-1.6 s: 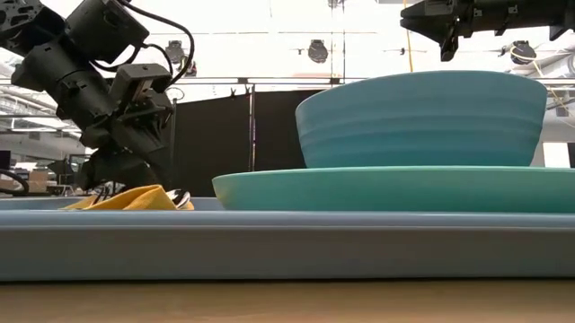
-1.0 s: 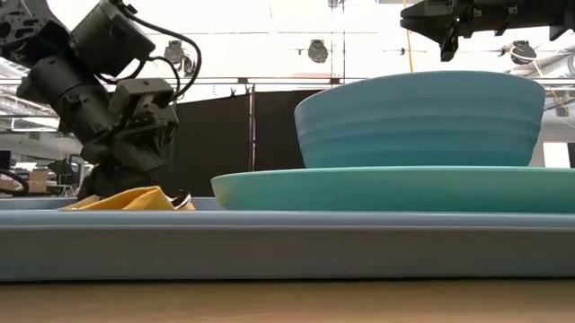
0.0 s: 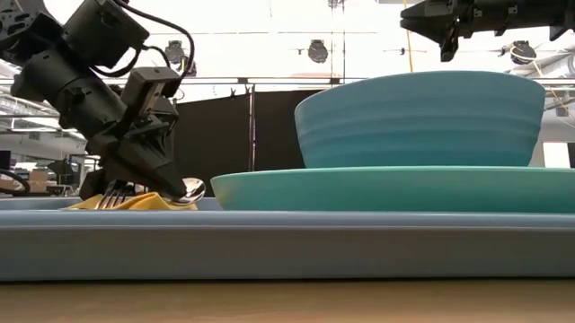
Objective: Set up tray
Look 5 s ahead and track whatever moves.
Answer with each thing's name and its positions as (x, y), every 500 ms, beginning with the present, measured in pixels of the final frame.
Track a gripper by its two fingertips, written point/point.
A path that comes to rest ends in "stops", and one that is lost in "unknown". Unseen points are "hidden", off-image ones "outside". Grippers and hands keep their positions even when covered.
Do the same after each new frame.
metal spoon: (180, 192) (170, 190) (160, 190) (149, 184) (146, 184) (145, 193) stops
robot's left gripper: (182, 191)/(182, 191) (171, 186)/(172, 186) (159, 191)/(159, 191) (148, 181)/(148, 181) (144, 181)/(144, 181) (142, 183)/(145, 180) (141, 185)/(147, 178) (78, 144)/(85, 134) outside outside outside
robot's right gripper: (402, 29)/(401, 36) (402, 31)/(401, 37) (402, 33)/(401, 39) (402, 33)/(401, 40) (402, 33)/(401, 40) (402, 33)/(401, 40) (402, 33)/(401, 40) (402, 37)/(401, 43) (402, 51)/(402, 56) (402, 48)/(402, 53) (402, 46)/(402, 52)

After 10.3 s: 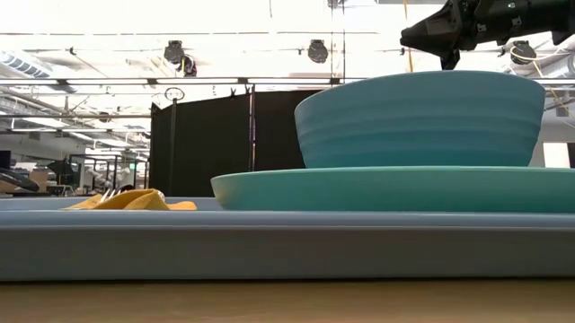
knife with pale yellow handle: hidden hidden (172, 116) (164, 140) (154, 171) (144, 202) (142, 208) stops
robot's left gripper: outside (2, 88)/(17, 80) (161, 126)/(173, 117) (167, 161)/(180, 154) (146, 213)/(162, 205) (135, 217)/(169, 200) (194, 94)/(227, 50) outside (152, 71)/(140, 47) (166, 89)/(154, 69) (168, 101)/(159, 84)
robot's right gripper: (403, 49)/(402, 55) (402, 47)/(401, 53) (402, 43)/(401, 49) (402, 42)/(401, 48) (402, 42)/(401, 48) (402, 42)/(401, 48) (403, 42)/(402, 48) (473, 6)/(470, 13) (470, 18)/(466, 25) (458, 57)/(452, 63) (438, 92)/(436, 96)

